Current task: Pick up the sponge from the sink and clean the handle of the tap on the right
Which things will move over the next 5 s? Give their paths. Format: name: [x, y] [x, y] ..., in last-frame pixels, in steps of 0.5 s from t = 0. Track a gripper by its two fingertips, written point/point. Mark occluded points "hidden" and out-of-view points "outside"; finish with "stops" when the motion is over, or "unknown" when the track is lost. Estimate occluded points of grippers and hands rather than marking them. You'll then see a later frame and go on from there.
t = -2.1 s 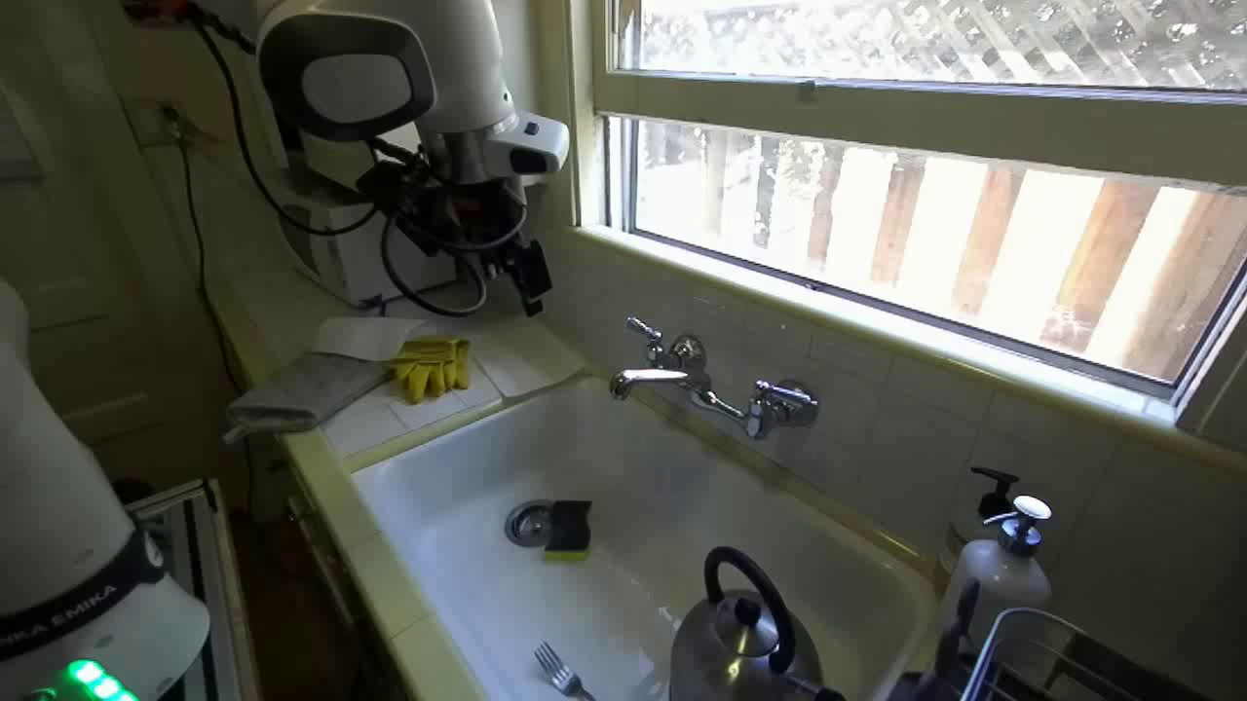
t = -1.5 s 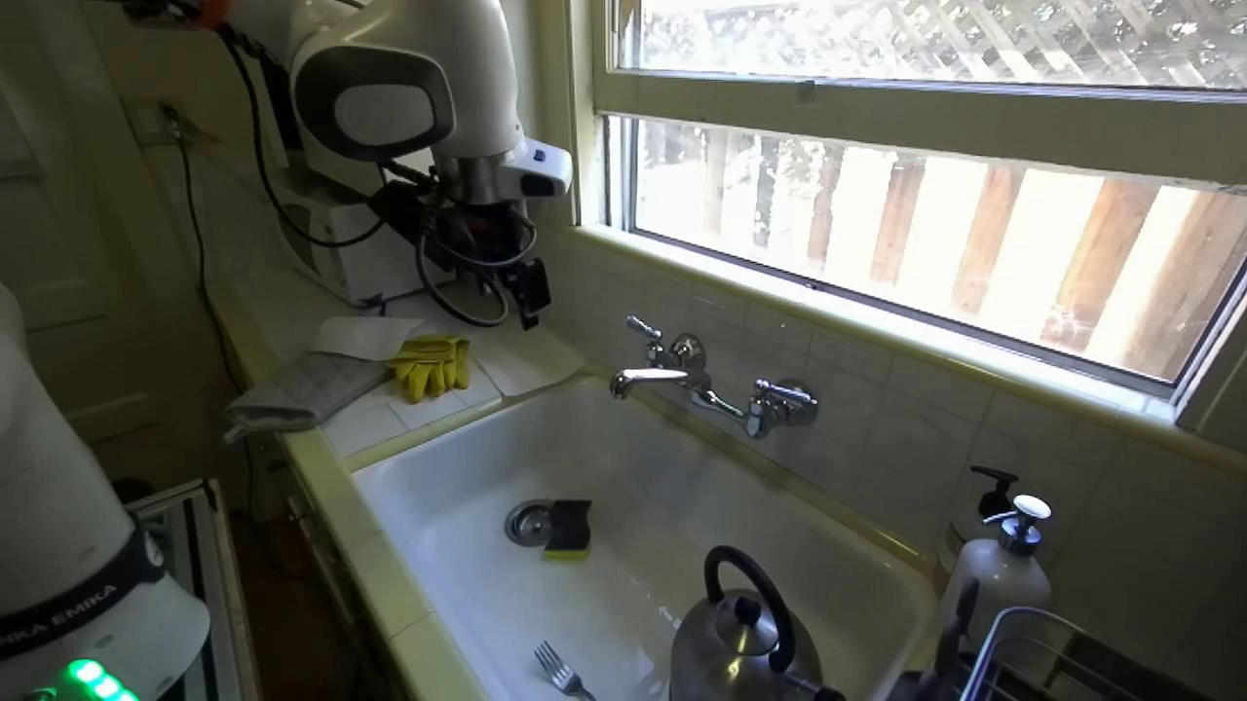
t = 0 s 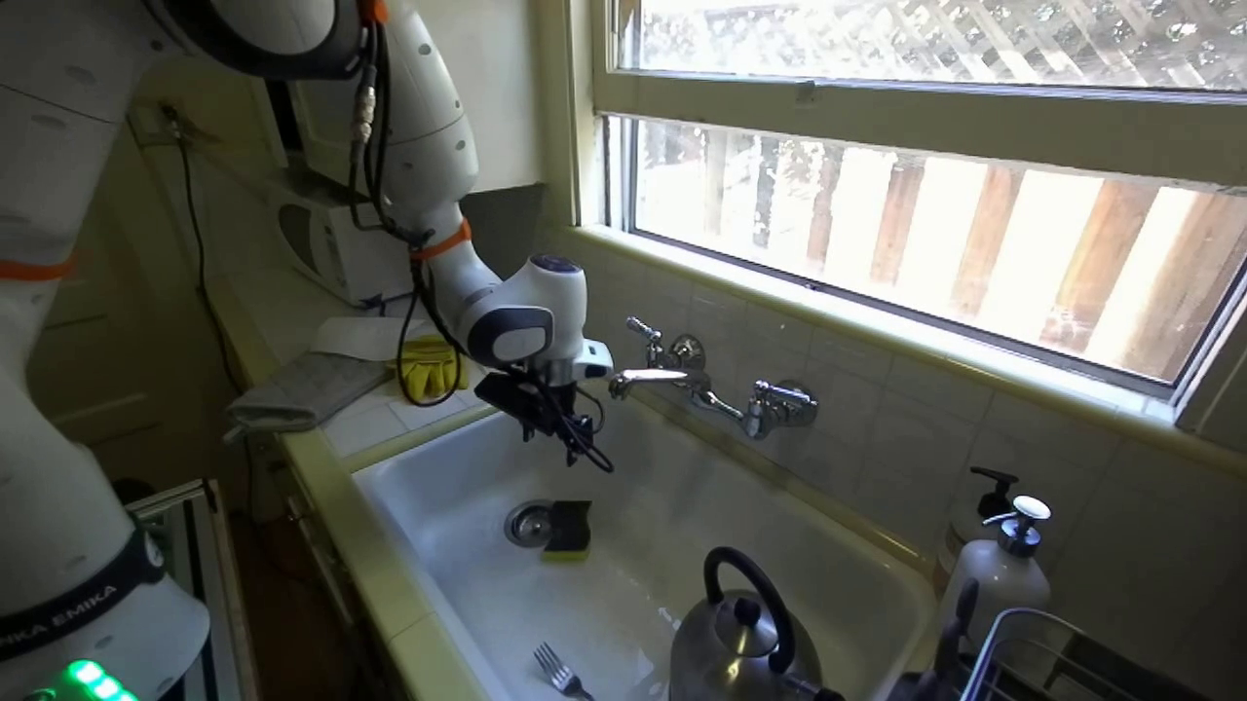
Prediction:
yellow and dark green sponge: [567, 530] [567, 530] [567, 530] [567, 530] [567, 530] [567, 530] [568, 529] [570, 528] [572, 521] [569, 510] [572, 497]
gripper: [570, 460]/[530, 439] [571, 456]/[530, 435] [556, 488]/[516, 467] [578, 507]/[536, 491] [585, 511]/[543, 499] [587, 519]/[549, 511] [589, 522]/[549, 514] [586, 525]/[565, 521] [585, 523]/[577, 521] [582, 508]/[575, 507] [587, 489]/[574, 487]

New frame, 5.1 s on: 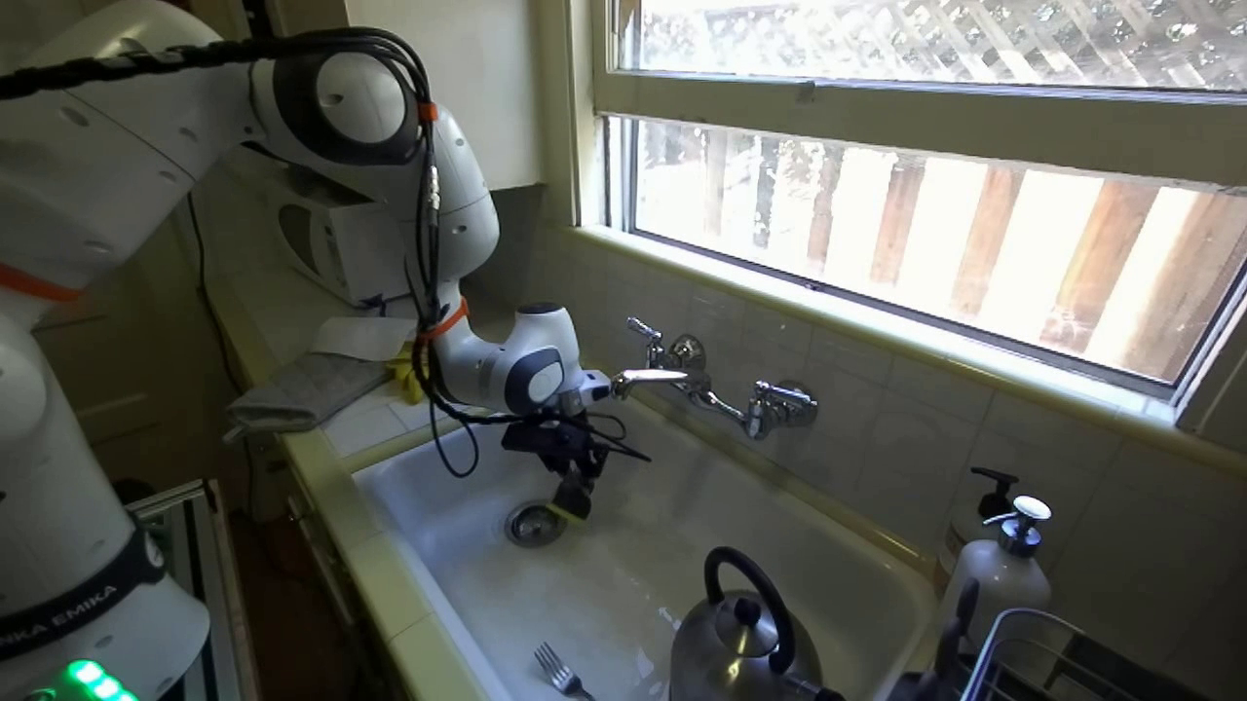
yellow and dark green sponge: [573, 495] [573, 504] [575, 506] [575, 506] [575, 508] [577, 506] [576, 503] [574, 476] [559, 436] [546, 398] [545, 384]
gripper: [588, 488]/[572, 486] [586, 495]/[546, 489] [580, 505]/[540, 497] [591, 501]/[550, 493] [588, 505]/[561, 500] [585, 504]/[577, 502] [586, 500]/[579, 499] [581, 475]/[574, 473] [566, 435]/[559, 434] [551, 396]/[543, 396] [554, 380]/[545, 379]

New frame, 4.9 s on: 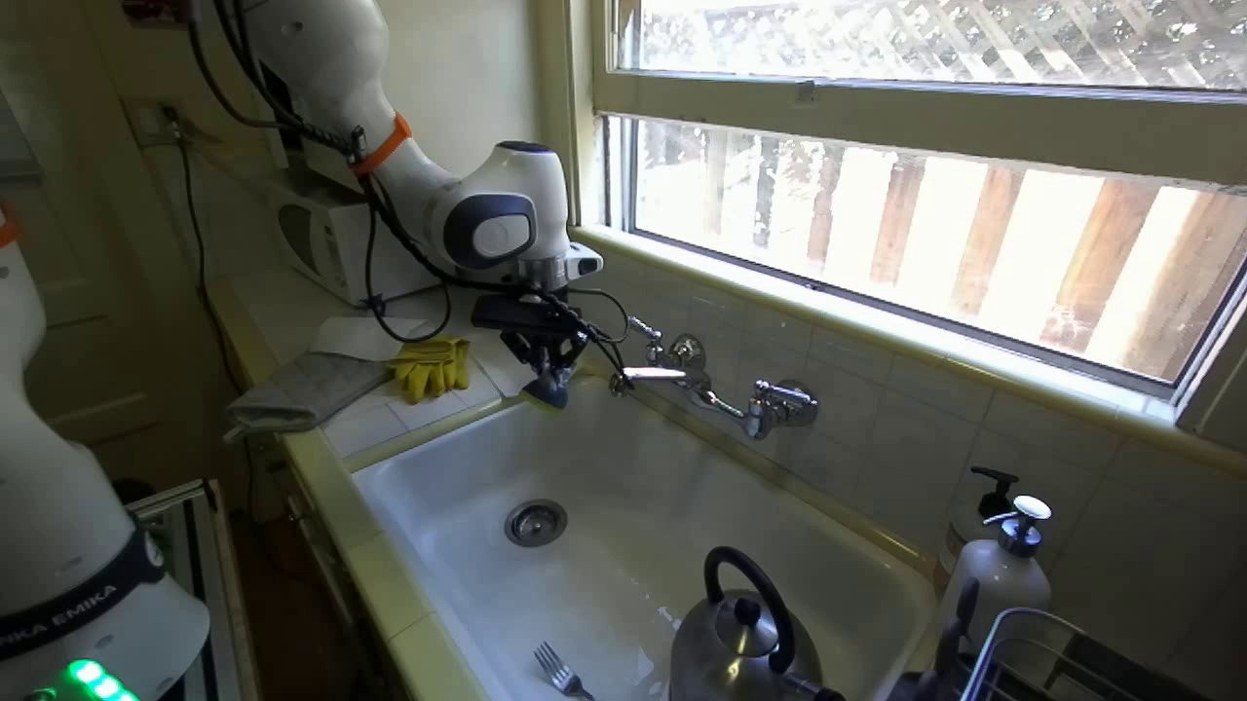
yellow and dark green sponge: [548, 386] [538, 378] [507, 384] [497, 395] [490, 416] [475, 414] [469, 399] [518, 370] [549, 352] [560, 347] [611, 347]
gripper: [555, 385]/[546, 384] [547, 371]/[538, 370] [514, 380]/[505, 377] [507, 391]/[498, 388] [501, 413]/[493, 410] [488, 412]/[479, 409] [472, 400]/[463, 397] [525, 371]/[516, 367] [574, 345]/[566, 341] [573, 344]/[565, 341] [630, 338]/[622, 335]

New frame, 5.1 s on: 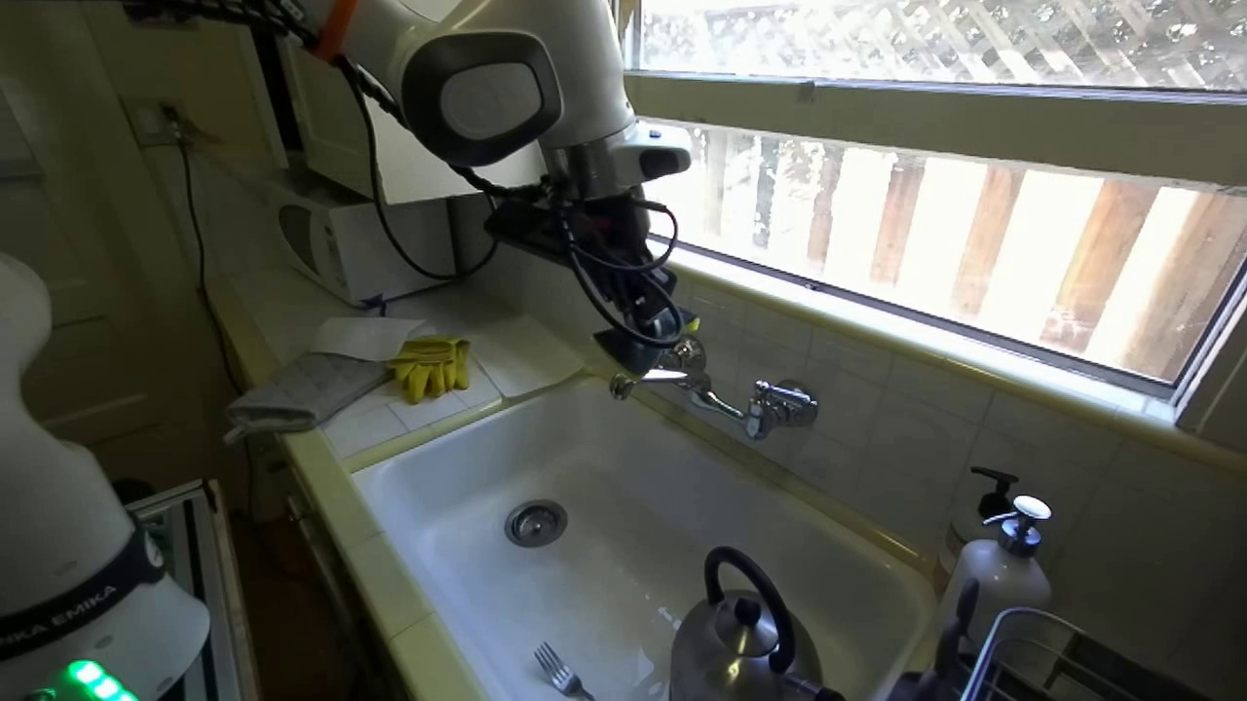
yellow and dark green sponge: [627, 347] [682, 368] [722, 384] [741, 392] [756, 401] [762, 404] [757, 400] [767, 405] [764, 402] [756, 396] [770, 403]
gripper: [647, 340]/[639, 336] [701, 361]/[692, 357] [741, 377]/[732, 373] [759, 380]/[750, 377] [776, 391]/[767, 387] [782, 398]/[773, 394] [772, 386]/[763, 383] [786, 398]/[777, 395] [783, 393]/[774, 390] [775, 384]/[766, 381] [791, 397]/[781, 393]

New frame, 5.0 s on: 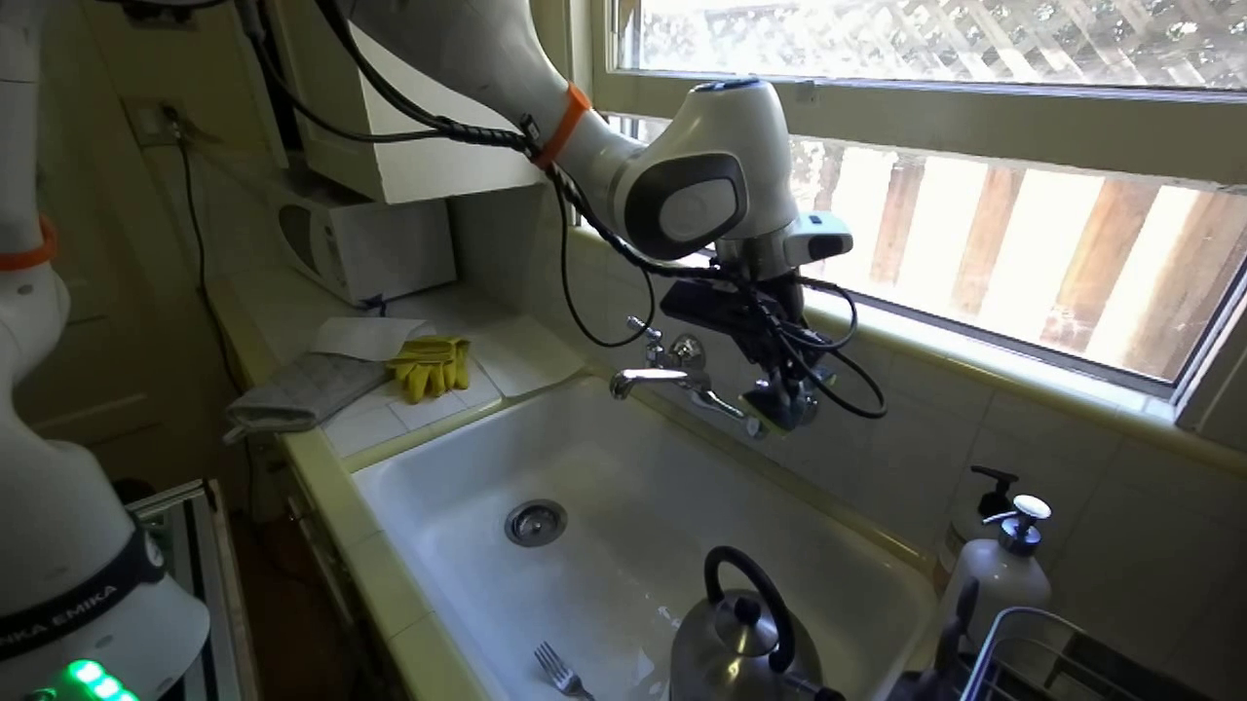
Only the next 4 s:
yellow and dark green sponge: [770, 403] [761, 399] [754, 395] [774, 410] [748, 414] [715, 456] [682, 513] [656, 568] [644, 618]
gripper: [791, 397]/[781, 393] [780, 390]/[771, 387] [773, 384]/[764, 381] [793, 403]/[784, 400] [775, 410]/[765, 406] [700, 407]/[691, 404] [657, 413]/[646, 409] [664, 414]/[622, 396] [665, 412]/[613, 390]

